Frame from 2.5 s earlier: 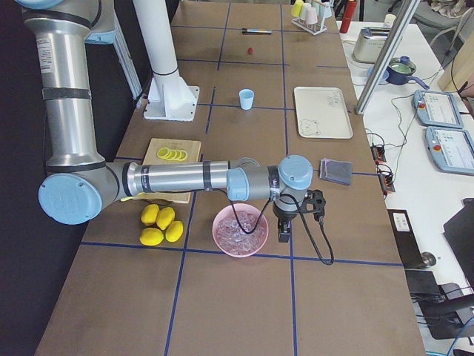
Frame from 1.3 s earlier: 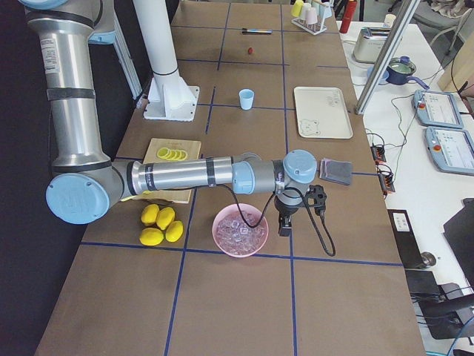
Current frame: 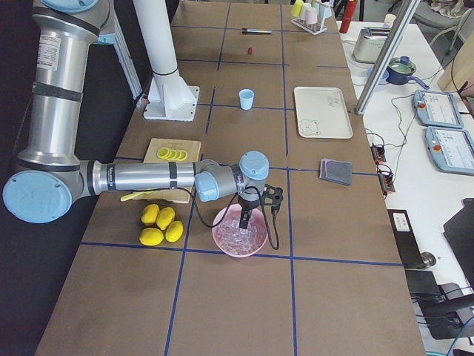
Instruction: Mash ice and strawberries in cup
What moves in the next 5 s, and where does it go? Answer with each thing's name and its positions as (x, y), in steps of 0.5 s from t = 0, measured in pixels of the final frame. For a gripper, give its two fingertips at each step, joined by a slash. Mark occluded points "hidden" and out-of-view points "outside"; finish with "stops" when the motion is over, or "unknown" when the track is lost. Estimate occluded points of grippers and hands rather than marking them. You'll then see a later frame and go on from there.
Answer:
clear ice cube: (230, 228) (230, 228) (230, 228) (230, 228) (230, 228) (230, 228) (237, 204) (247, 170) (261, 119) (256, 110) (251, 100)
robot's right gripper: (249, 204)/(245, 225) (243, 208)/(234, 226) (237, 212)/(227, 228) (237, 214)/(227, 228) (238, 218)/(228, 231) (236, 222)/(231, 230) (240, 210)/(237, 215) (259, 168)/(256, 172) (270, 110)/(267, 114) (260, 83)/(257, 86) (257, 84)/(254, 87)

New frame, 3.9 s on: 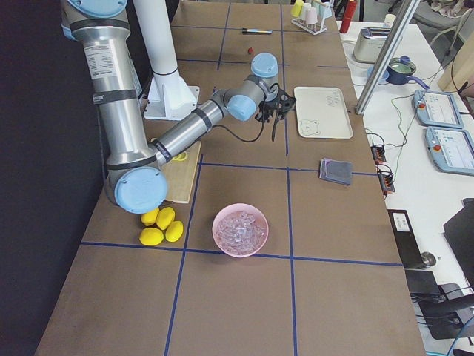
clear ice cube: (261, 121) (256, 111) (251, 102) (246, 92) hidden hidden hidden hidden hidden hidden hidden
robot's right gripper: (270, 118)/(267, 122) (262, 84)/(259, 88) (257, 83)/(254, 86) (252, 89)/(249, 92) (250, 91)/(246, 95) (252, 85)/(242, 96) (259, 96)/(247, 109) (255, 135)/(246, 151) (244, 179)/(242, 199) (238, 204)/(240, 225) (240, 214)/(243, 236)

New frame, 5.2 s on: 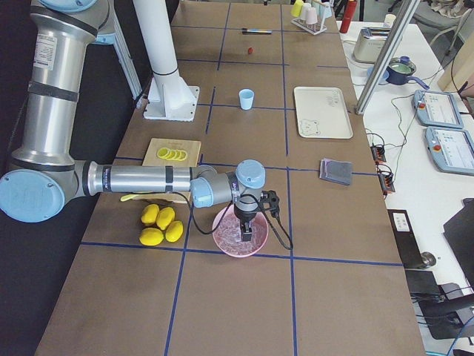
clear ice cube: (244, 235) (244, 235) (244, 235) (244, 235) (245, 233) (247, 223) (250, 186) (250, 148) (248, 118) (246, 88) hidden
robot's right gripper: (241, 216)/(244, 238) (240, 218)/(243, 236) (238, 218)/(242, 235) (238, 221)/(241, 236) (239, 224)/(242, 235) (242, 224)/(244, 229) (249, 187)/(250, 192) (255, 126)/(254, 131) (251, 93)/(249, 97) (251, 85)/(249, 89) (247, 88)/(244, 92)

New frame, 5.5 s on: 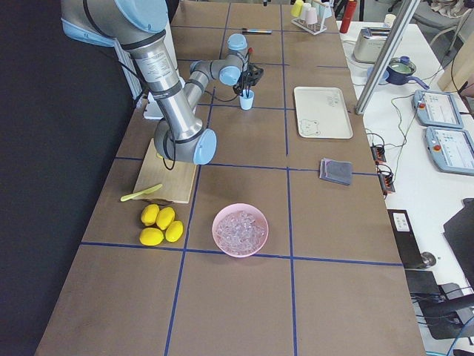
clear ice cube: (228, 240) (228, 240) (228, 240) (228, 240) (228, 240) (228, 240) (228, 240) (228, 240) (228, 240) (234, 228) (242, 204)
robot's right gripper: (249, 86)/(242, 95) (256, 94)/(247, 105) (264, 134)/(253, 144) (257, 181)/(245, 193) (251, 203)/(237, 219) (248, 220)/(235, 235) (244, 226)/(231, 240) (241, 230)/(229, 244) (239, 233)/(229, 244) (237, 236)/(234, 240) (251, 204)/(248, 209)

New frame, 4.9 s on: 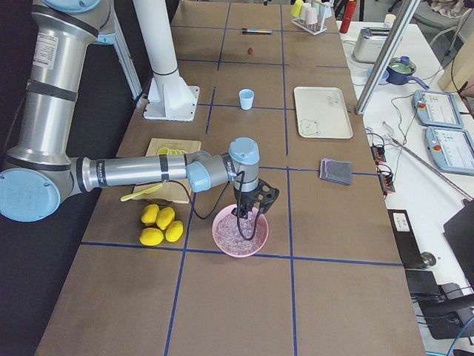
clear ice cube: (238, 216) (254, 156) (253, 115) (247, 102) (242, 90) hidden hidden hidden hidden hidden hidden
robot's left gripper: (269, 0)/(265, 4) (269, 0)/(265, 4) (269, 0)/(265, 4) (269, 0)/(265, 4) (270, 0)/(265, 4) (270, 0)/(266, 4) (270, 3)/(266, 6) (262, 15)/(260, 20) (253, 33)/(251, 40) (249, 41)/(248, 49) (251, 44)/(249, 52)
robot's right gripper: (248, 214)/(245, 218) (263, 152)/(260, 156) (257, 103)/(254, 106) (247, 87)/(245, 90) (245, 87)/(243, 90) (249, 87)/(245, 92) (261, 82)/(251, 94) (275, 105)/(265, 120) (278, 125)/(270, 142) (279, 127)/(271, 144) (279, 128)/(272, 146)

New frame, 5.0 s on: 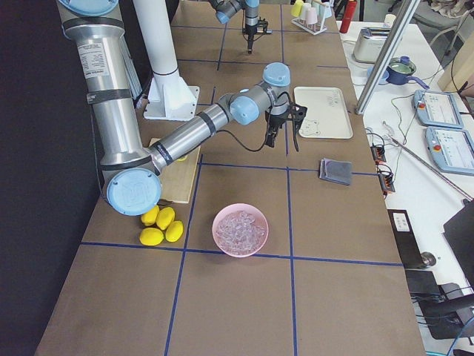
strawberry: (250, 51) (250, 51) (249, 52) (248, 55) (249, 67) hidden hidden hidden hidden hidden hidden
robot's left gripper: (251, 44)/(249, 52) (251, 46)/(250, 53) (250, 48)/(249, 53) (248, 52)/(248, 54) (253, 63)/(253, 64) (243, 84)/(243, 85) (242, 89)/(243, 90) (248, 88)/(248, 89) (249, 86)/(249, 89) (256, 73)/(256, 76) (265, 44)/(263, 49)

